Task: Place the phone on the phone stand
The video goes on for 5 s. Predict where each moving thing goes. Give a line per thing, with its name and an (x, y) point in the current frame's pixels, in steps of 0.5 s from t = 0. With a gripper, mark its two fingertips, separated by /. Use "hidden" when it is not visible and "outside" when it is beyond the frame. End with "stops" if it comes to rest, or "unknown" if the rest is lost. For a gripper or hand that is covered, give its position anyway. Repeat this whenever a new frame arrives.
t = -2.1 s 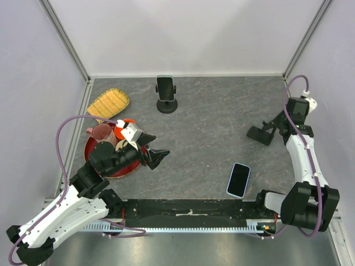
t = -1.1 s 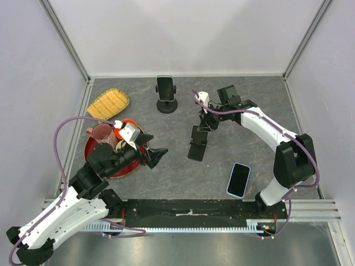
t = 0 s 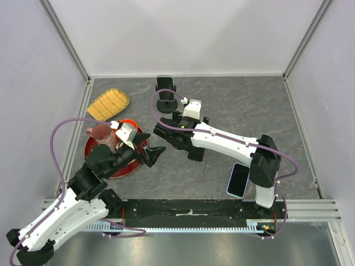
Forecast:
black folding phone stand: (198, 144) (198, 144) (198, 143) (198, 134) (194, 103) (190, 99) stops
robot's right gripper: (184, 126)/(204, 130) (191, 129)/(210, 132) (191, 129)/(210, 132) (195, 124)/(208, 125) (190, 91)/(203, 91) (183, 90)/(200, 88) (193, 98)/(211, 97) (222, 158)/(242, 161) (233, 168)/(252, 176) (231, 175)/(250, 182) (229, 176)/(247, 182)

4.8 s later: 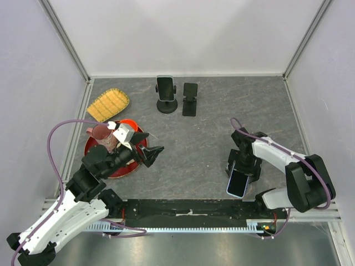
phone in light blue case: (239, 180) (237, 180) (237, 180) (230, 156) (207, 138) (188, 135) (181, 139) (177, 137) (173, 136) (180, 149) (184, 155)
robot's left gripper: (150, 134)/(163, 146) (150, 134)/(163, 146) (149, 134)/(163, 146) (152, 134)/(165, 146) (163, 138)/(176, 149) (167, 136)/(179, 148) (166, 135)/(177, 145) (167, 135)/(173, 140) (168, 139)/(169, 140) (174, 152)/(174, 153) (176, 156)/(176, 158)
robot's right gripper: (229, 177)/(248, 183) (228, 177)/(245, 183) (229, 177)/(244, 184) (224, 155)/(238, 161) (207, 134)/(217, 135) (180, 134)/(189, 141) (178, 133)/(184, 143) (174, 132)/(179, 142) (172, 131)/(182, 137) (201, 149)/(205, 137) (200, 155)/(199, 148)

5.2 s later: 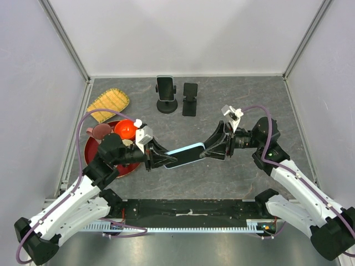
phone in light blue case: (185, 156) (188, 150) (198, 132) (199, 98) (199, 85) (196, 88) (192, 88) stops
robot's left gripper: (176, 157)/(177, 158) (176, 158)/(176, 159) (146, 130)/(161, 138) (142, 129)/(157, 136) stops
robot's right gripper: (200, 156)/(199, 149) (195, 155)/(195, 155) (203, 131)/(203, 131) (201, 99)/(201, 98) (200, 87)/(200, 87) (197, 91)/(197, 90) (192, 91)/(192, 91) (191, 90)/(191, 90) (192, 91)/(192, 91) (191, 94)/(191, 87) (191, 89)/(191, 81)

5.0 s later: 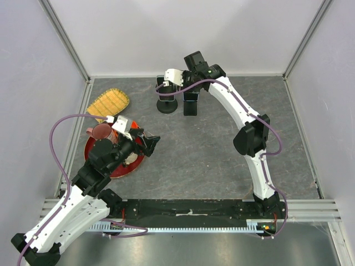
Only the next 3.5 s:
robot's right gripper: (191, 90)/(191, 82) (190, 88)/(190, 80) (189, 87)/(190, 76) (189, 85)/(190, 72) (189, 85)/(190, 71) (189, 86)/(190, 71) (190, 90)/(192, 72) (189, 86)/(193, 68)

